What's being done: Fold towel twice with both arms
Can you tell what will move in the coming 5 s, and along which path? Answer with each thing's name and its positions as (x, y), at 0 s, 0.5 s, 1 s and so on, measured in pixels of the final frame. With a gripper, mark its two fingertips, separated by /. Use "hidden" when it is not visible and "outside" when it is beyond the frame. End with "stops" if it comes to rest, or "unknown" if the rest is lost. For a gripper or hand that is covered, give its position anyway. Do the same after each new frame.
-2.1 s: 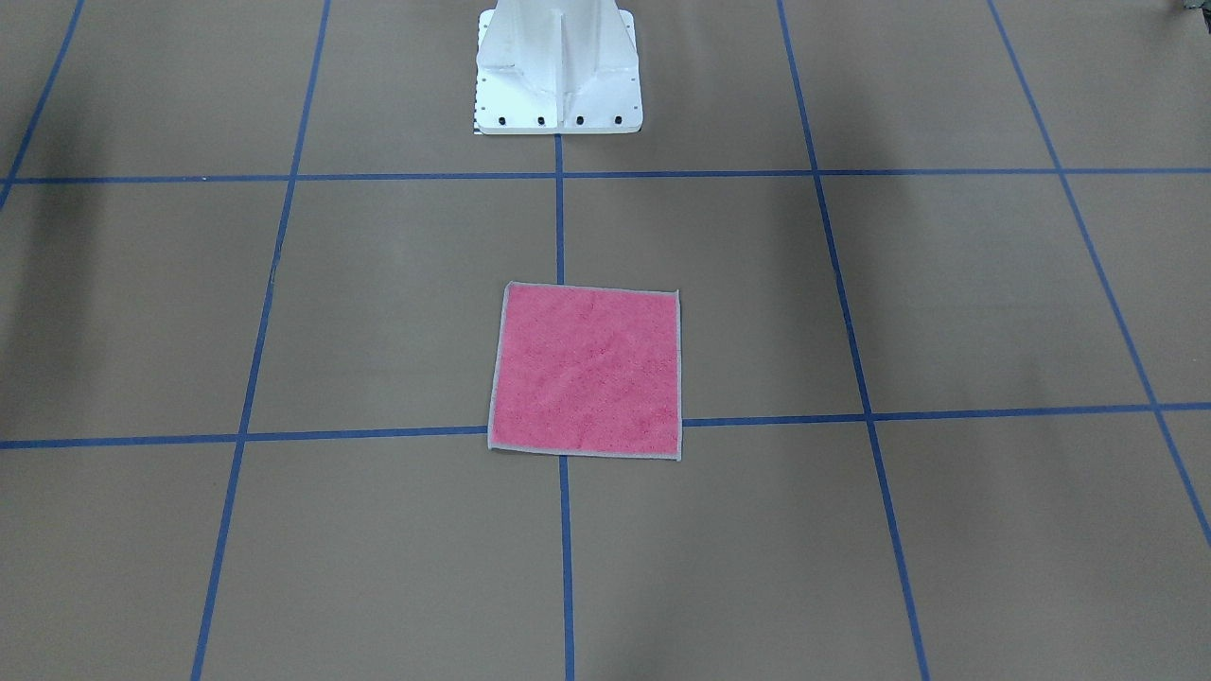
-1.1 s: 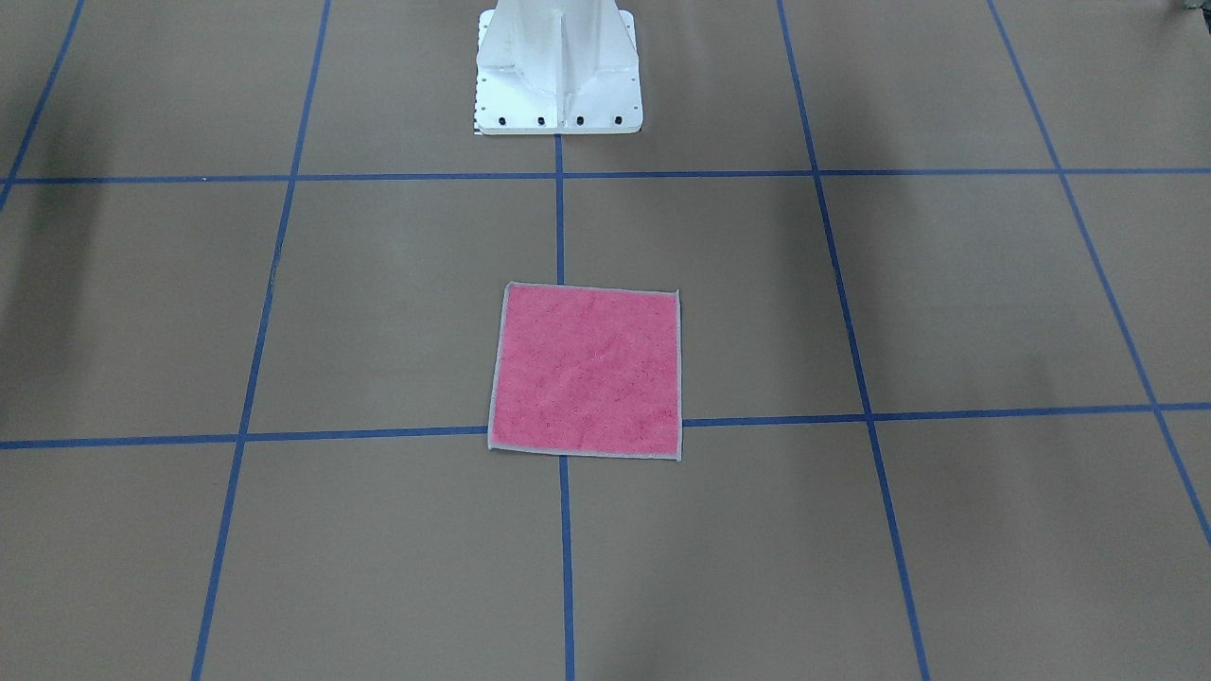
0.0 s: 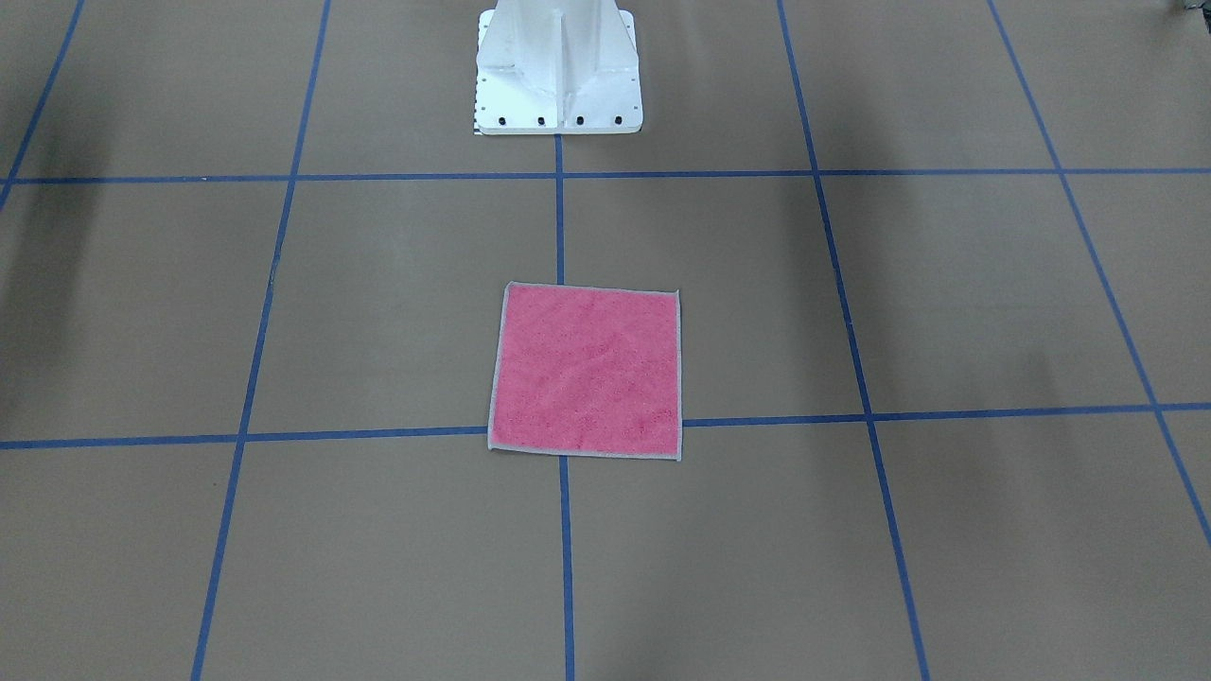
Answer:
robot's left gripper: outside outside/(1209, 180) (1209, 200)/(1165, 202) (1094, 228)/(1055, 235) (947, 272)/(901, 285) (837, 270)/(791, 285) (795, 273)/(751, 288) stops
robot's right gripper: outside outside (168, 249)/(114, 252) (366, 251)/(310, 251) (482, 242)/(431, 230) (526, 259)/(476, 244) (539, 282)/(491, 266) (532, 291)/(495, 273) (526, 296)/(497, 278) (523, 300)/(497, 283) (532, 299)/(506, 283)

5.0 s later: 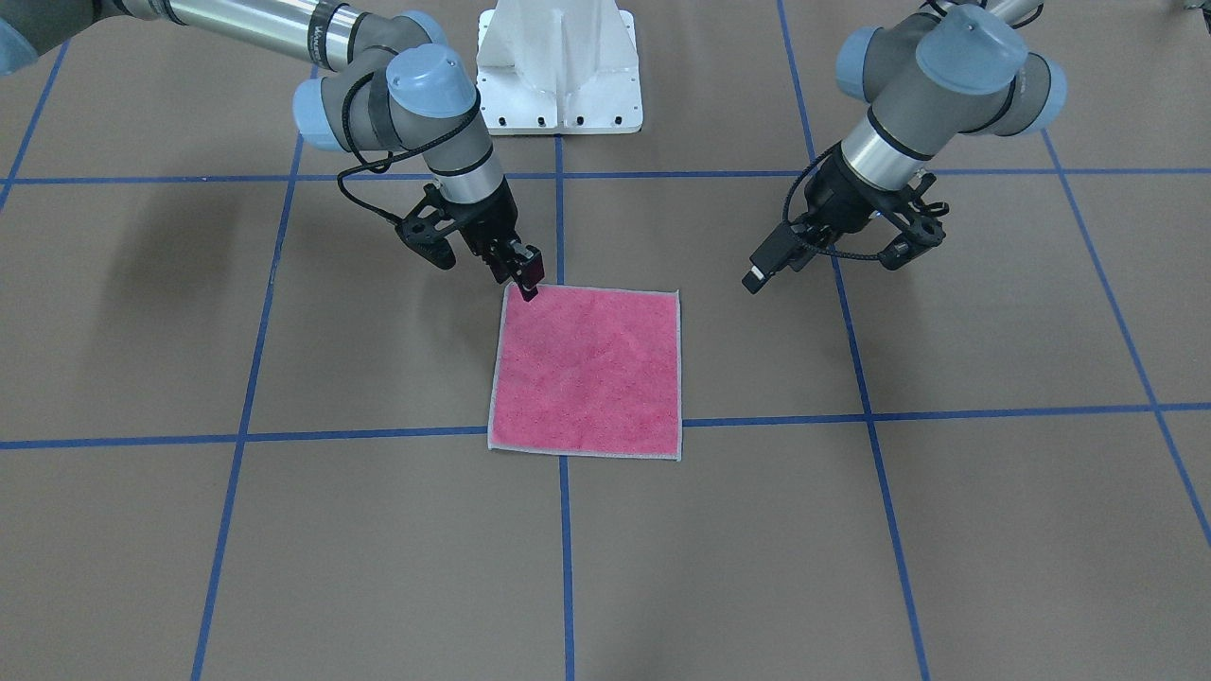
robot's left gripper: (789, 270)/(749, 289) (789, 270)/(749, 289) (788, 270)/(747, 289) (778, 274)/(737, 292) (728, 261)/(687, 277) (684, 254)/(645, 269) (666, 264)/(632, 277) (660, 271)/(634, 281) (656, 274)/(637, 282) (656, 276)/(639, 283) (647, 279)/(647, 279)
robot's right gripper: (532, 299)/(506, 282) (530, 299)/(508, 284) (516, 292)/(516, 292) (514, 289)/(514, 289) (505, 280)/(505, 280) (503, 279)/(503, 279) (494, 281)/(494, 281) stops

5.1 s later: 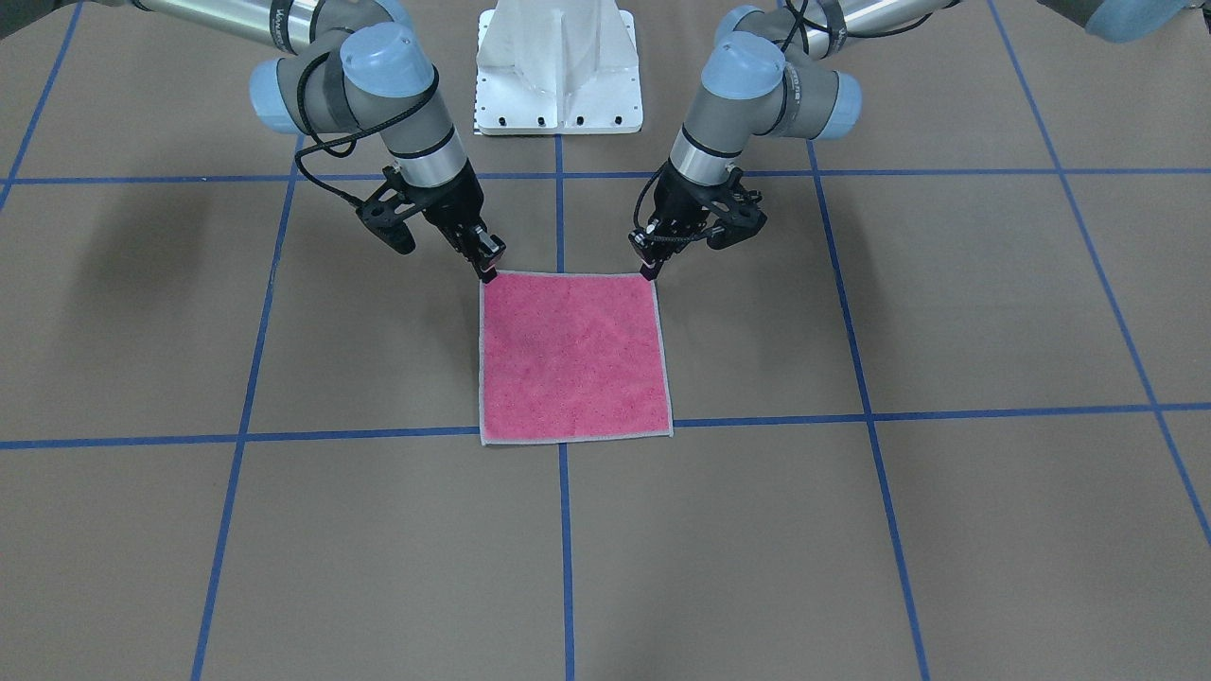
pink and grey towel: (573, 356) (565, 348) (557, 339) (549, 331) (549, 342) (550, 354) (551, 361) stops
robot's left gripper: (646, 279)/(646, 279) (634, 264)/(634, 264) (623, 249)/(623, 249) (623, 253)/(623, 253) (628, 289)/(628, 289) (633, 322)/(633, 322) (634, 350)/(634, 350) (640, 363)/(640, 363) (638, 367)/(638, 367) (640, 375)/(639, 376) (658, 366)/(624, 388)
robot's right gripper: (490, 280)/(490, 280) (474, 269)/(474, 269) (466, 254)/(466, 254) (471, 266)/(470, 266) (474, 309)/(474, 308) (472, 343)/(472, 342) (468, 368)/(468, 368) (466, 375)/(466, 375) (467, 380)/(467, 380) (472, 391)/(461, 375) (482, 401)/(452, 359)

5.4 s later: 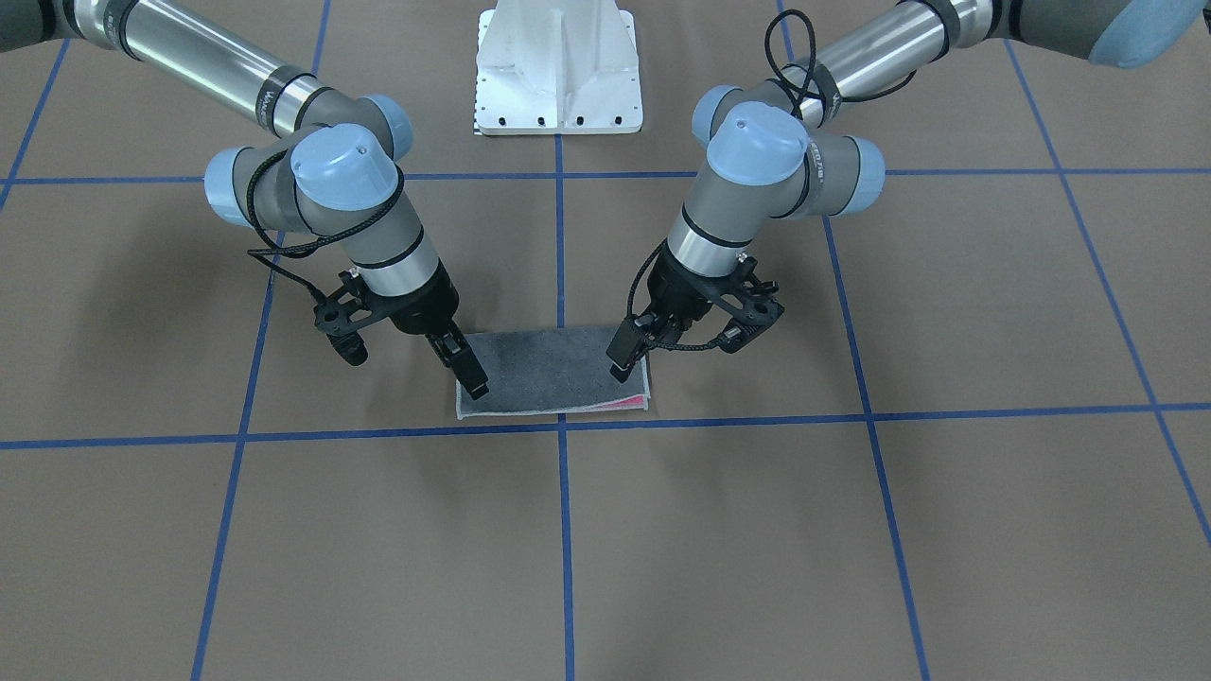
pink and grey towel: (552, 371) (552, 371) (552, 371) (552, 371) (552, 371) (551, 368) (549, 341) (548, 306) (550, 279) (560, 268) (566, 261)
robot's left gripper: (663, 350)/(619, 379) (662, 344)/(616, 372) (661, 344)/(616, 372) (661, 344)/(616, 372) (661, 344)/(616, 372) (661, 344)/(616, 373) (659, 341)/(614, 368) (658, 338)/(613, 365) (658, 338)/(613, 365) (661, 336)/(616, 363) (659, 320)/(615, 344)
robot's right gripper: (479, 395)/(449, 353) (474, 366)/(450, 329) (474, 356)/(453, 323) (472, 355)/(454, 324) (470, 345)/(464, 334) (469, 335)/(468, 334) (470, 297)/(470, 296) (507, 236)/(507, 235) (545, 196)/(545, 195) (566, 189)/(558, 180) (553, 224)/(524, 189)

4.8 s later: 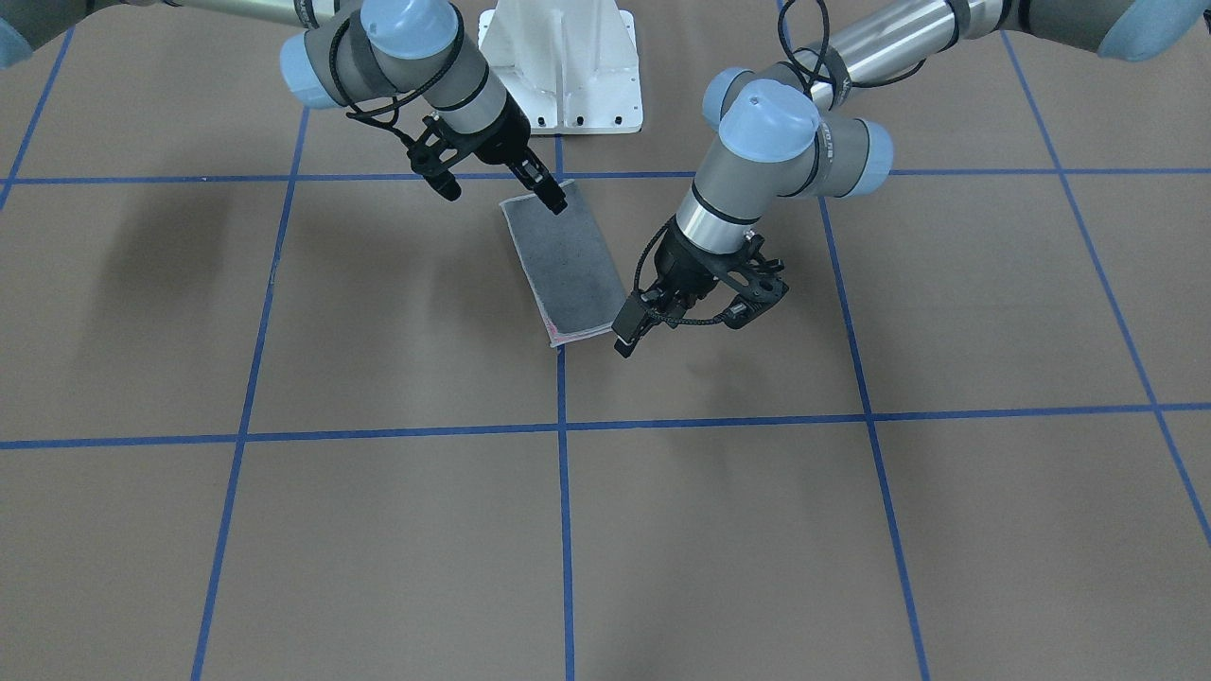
robot's left gripper: (666, 328)/(622, 354) (642, 308)/(593, 324) (635, 306)/(588, 312) (636, 310)/(593, 311) (641, 316)/(605, 315) (637, 319)/(609, 318) (635, 323)/(612, 322) (623, 322)/(621, 322) (609, 324)/(609, 324) (591, 344)/(591, 344) (585, 360)/(579, 360)
robot's right gripper: (562, 209)/(538, 184) (538, 245)/(506, 205) (525, 263)/(493, 223) (521, 269)/(489, 228) (520, 270)/(488, 230) (520, 270)/(488, 229) (515, 271)/(483, 230) (509, 273)/(478, 231) (503, 275)/(472, 233) (494, 276)/(464, 233) (478, 278)/(450, 233)

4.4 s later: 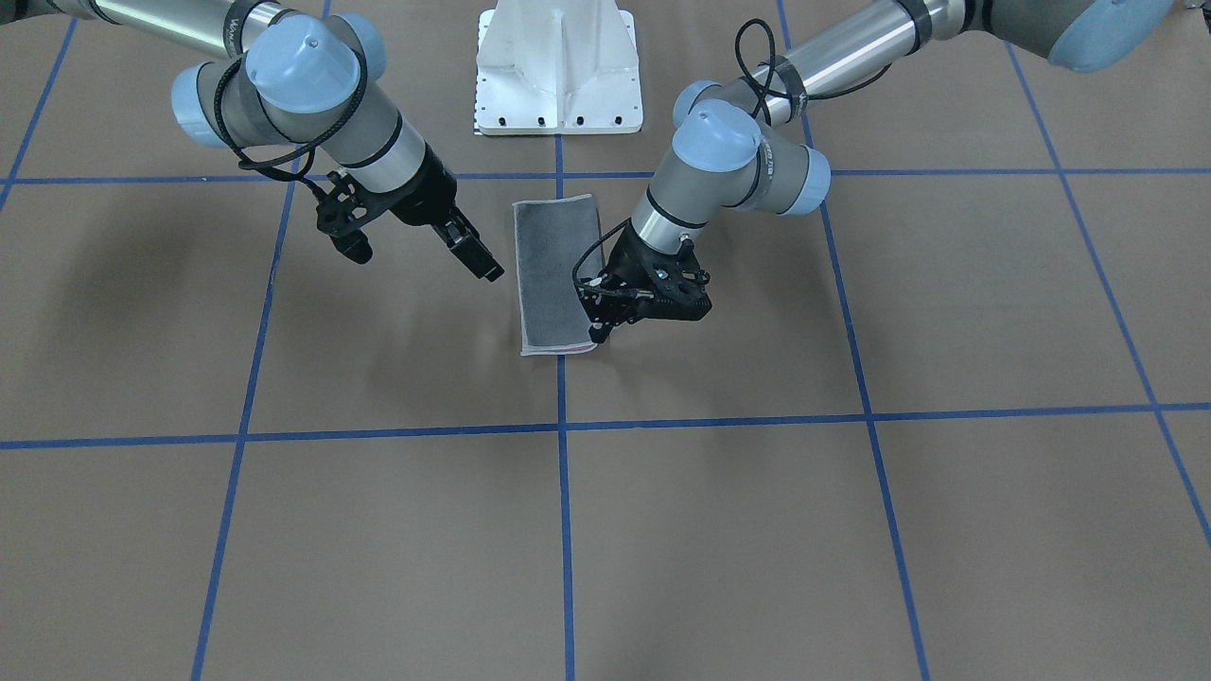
robot's left gripper: (595, 339)/(594, 339) (584, 359)/(582, 359) (613, 349)/(575, 347) (663, 300)/(614, 303) (632, 258)/(596, 263) (616, 238)/(589, 241) (612, 230)/(586, 232) (606, 223)/(584, 226) (601, 219)/(582, 221) (592, 219)/(591, 219) (585, 215)/(584, 215)
robot's right gripper: (498, 276)/(468, 233) (479, 278)/(451, 233) (476, 280)/(447, 234) (458, 295)/(432, 248) (447, 309)/(422, 264) (422, 318)/(395, 274) (404, 326)/(375, 284) stops

